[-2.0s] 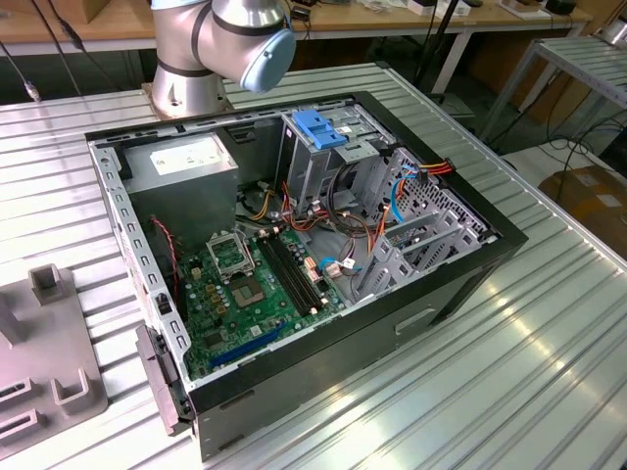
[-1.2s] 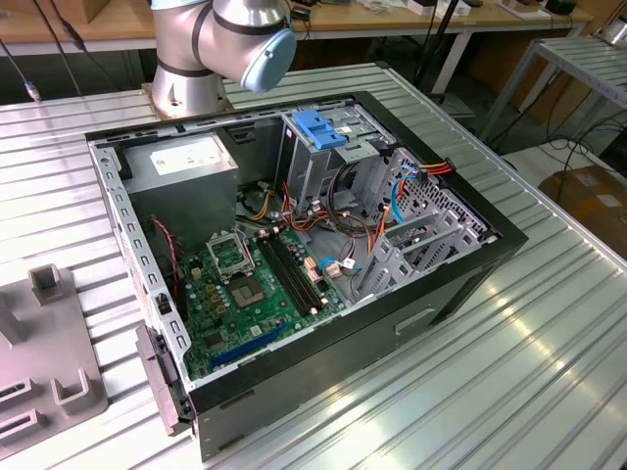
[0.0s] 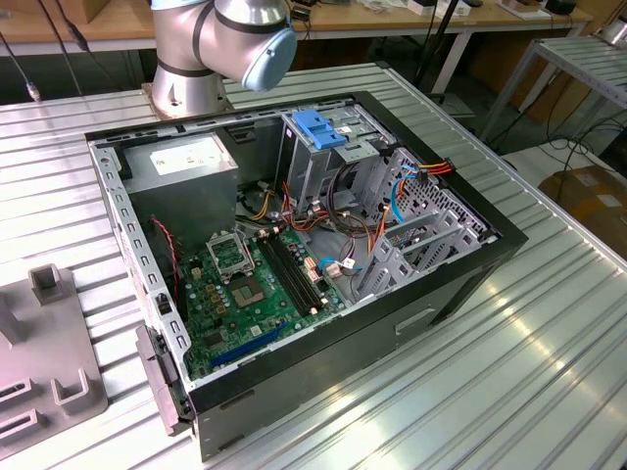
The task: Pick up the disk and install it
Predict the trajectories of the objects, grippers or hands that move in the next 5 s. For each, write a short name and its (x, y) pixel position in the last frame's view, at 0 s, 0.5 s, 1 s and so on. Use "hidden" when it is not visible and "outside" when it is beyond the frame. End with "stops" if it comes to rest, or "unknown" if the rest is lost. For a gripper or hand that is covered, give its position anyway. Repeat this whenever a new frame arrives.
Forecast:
hard disk in blue caddy: hidden (3, 160) (5, 154) (8, 147) (11, 135) (16, 121) (19, 113) (23, 104) (28, 97) (34, 94) (39, 91)

